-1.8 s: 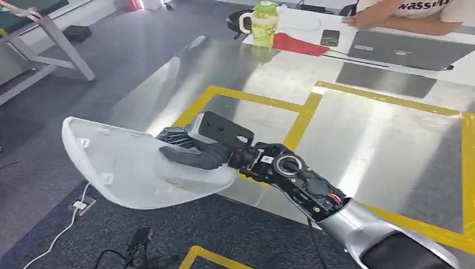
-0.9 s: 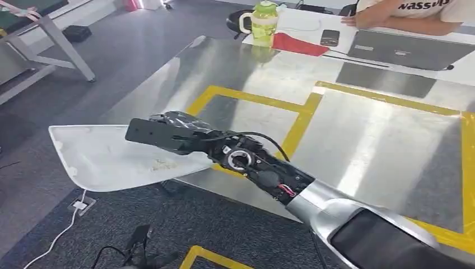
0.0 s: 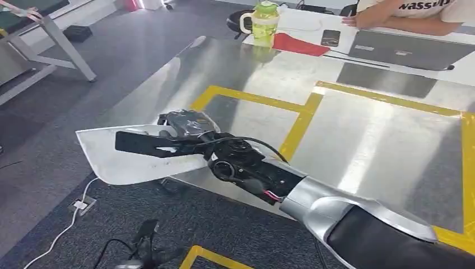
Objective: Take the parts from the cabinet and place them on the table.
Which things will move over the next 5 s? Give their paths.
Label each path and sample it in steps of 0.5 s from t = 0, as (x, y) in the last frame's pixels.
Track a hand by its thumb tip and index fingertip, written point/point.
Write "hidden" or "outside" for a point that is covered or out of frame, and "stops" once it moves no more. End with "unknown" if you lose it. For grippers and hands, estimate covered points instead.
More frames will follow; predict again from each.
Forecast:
white curved plastic shell: (138, 154) (146, 155) (159, 152) (186, 140) (208, 133) (207, 134) (207, 135) (202, 136) (195, 137) (191, 138) (188, 138)
right robot hand: (150, 137)/(157, 125) (160, 140)/(163, 128) (172, 139)/(172, 127) (199, 129)/(201, 117) (220, 124)/(223, 112) (220, 124)/(223, 113) (220, 125)/(223, 113) (216, 126)/(220, 114) (209, 126)/(214, 115) (205, 127)/(209, 116) (202, 127)/(207, 116)

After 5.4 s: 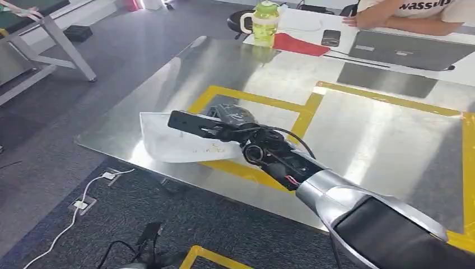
white curved plastic shell: (188, 137) (187, 138) (185, 139) (183, 139) (177, 141) (177, 142) (177, 142) (175, 142) (180, 140) (180, 140) (176, 135)
right robot hand: (202, 127)/(206, 116) (201, 127)/(205, 116) (199, 128)/(203, 116) (197, 128)/(202, 116) (191, 130)/(195, 118) (191, 130)/(196, 118) (191, 131)/(196, 119) (190, 130)/(194, 117) (195, 129)/(200, 117) (195, 128)/(200, 116) (191, 124)/(197, 112)
seated person's hand: (352, 16)/(343, 19) (352, 16)/(343, 19) (351, 16)/(342, 19) (355, 19)/(347, 22) (347, 17)/(338, 19) (357, 19)/(348, 21) (367, 21)/(358, 23) (380, 25)/(370, 27) (390, 27)/(381, 29) stops
standing person's hand: (35, 10)/(39, 19) (35, 10)/(39, 19) (35, 10)/(39, 19) (36, 8)/(41, 18) (31, 13)/(36, 23) (40, 12)/(45, 21) (49, 10)/(54, 20) (57, 4)/(62, 12) (68, 2)/(72, 10) stops

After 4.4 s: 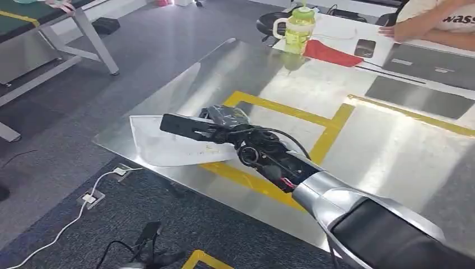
white curved plastic shell: (180, 140) (177, 136) (177, 131) (190, 128) (209, 125) (235, 125) (255, 129) (255, 136) (249, 138) (233, 138) (232, 138)
right robot hand: (195, 129)/(200, 117) (192, 125)/(198, 113) (192, 121)/(198, 109) (206, 119)/(212, 108) (224, 118)/(230, 107) (250, 119)/(256, 108) (269, 126)/(275, 115) (269, 133)/(275, 121) (263, 134)/(269, 123) (247, 132)/(252, 120) (245, 132)/(251, 120)

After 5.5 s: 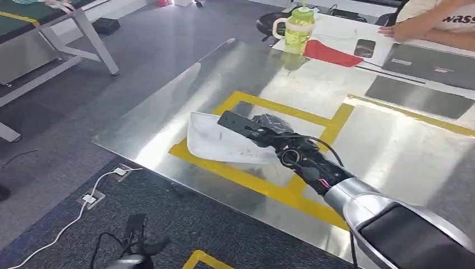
right robot hand: (245, 132)/(251, 121) (245, 132)/(251, 121) (243, 132)/(248, 115) (243, 132)/(253, 112) (243, 132)/(253, 113) (248, 129)/(258, 111) (251, 127)/(262, 108) (255, 121)/(266, 103) (271, 95)/(266, 75) (337, 57)/(302, 43) (392, 74)/(322, 44)
left robot hand: (170, 239)/(141, 242) (167, 237)/(137, 238) (167, 235)/(137, 237) (160, 233)/(139, 237) (151, 233)/(140, 235) (152, 234)/(142, 230) (152, 235)/(145, 227) (154, 236)/(147, 226) (154, 240)/(148, 230) (152, 244)/(146, 233) (154, 247)/(148, 236)

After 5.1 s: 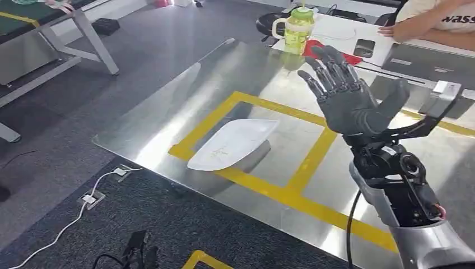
white curved plastic shell: (232, 144) (233, 144) (233, 144) (229, 143) (216, 135) (219, 124) (220, 111) (246, 101) (254, 88) (268, 81) (285, 70)
right robot hand: (403, 80)/(326, 46) (407, 105)/(327, 66) (404, 108)/(324, 70) (407, 109)/(325, 70) (399, 107)/(317, 70) (406, 111)/(323, 72) (402, 109)/(316, 69) (415, 115)/(330, 74) (412, 111)/(326, 71) (415, 111)/(330, 71) (415, 113)/(331, 71)
left robot hand: (154, 247)/(148, 236) (154, 247)/(148, 236) (158, 248)/(151, 237) (160, 248)/(153, 237) (159, 249)/(152, 238) (162, 249)/(155, 237) (160, 252)/(152, 240) (163, 250)/(156, 239) (163, 252)/(154, 241) (165, 252)/(158, 241) (166, 252)/(159, 241)
seated person's hand: (387, 27)/(379, 28) (387, 27)/(379, 28) (389, 27)/(380, 29) (391, 28)/(382, 30) (378, 23)/(369, 24) (377, 21)/(368, 23) (370, 15)/(361, 17) (390, 15)/(381, 16) (393, 7)/(384, 8) (404, 5)/(395, 6) (413, 3)/(404, 4)

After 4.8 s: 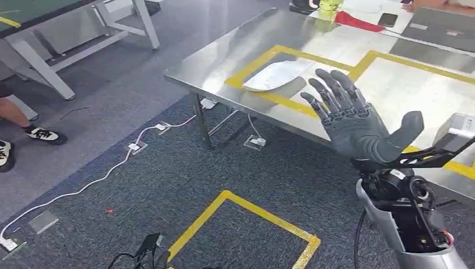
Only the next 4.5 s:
white curved plastic shell: (277, 76) (296, 62) (300, 54) (309, 48) (324, 47) (339, 43) (351, 42) (361, 40) (345, 37) (340, 35)
right robot hand: (416, 111)/(332, 71) (413, 114)/(330, 73) (396, 106)/(327, 62) (386, 99)/(329, 54) (387, 97)/(337, 51) (376, 100)/(323, 58) (374, 101)/(322, 59) (371, 104)/(320, 64) (359, 108)/(307, 71) (354, 112)/(302, 77)
seated person's hand: (410, 4)/(402, 5) (416, 1)/(407, 3) outside outside outside (445, 1)/(438, 2) outside outside outside outside
standing person's hand: outside (12, 37)/(23, 42) (21, 32)/(33, 37) (37, 28)/(49, 33) (63, 27)/(74, 31) (73, 14)/(83, 19) (90, 16)/(100, 21) (100, 14)/(109, 19) (86, 16)/(96, 21) (79, 12)/(90, 18)

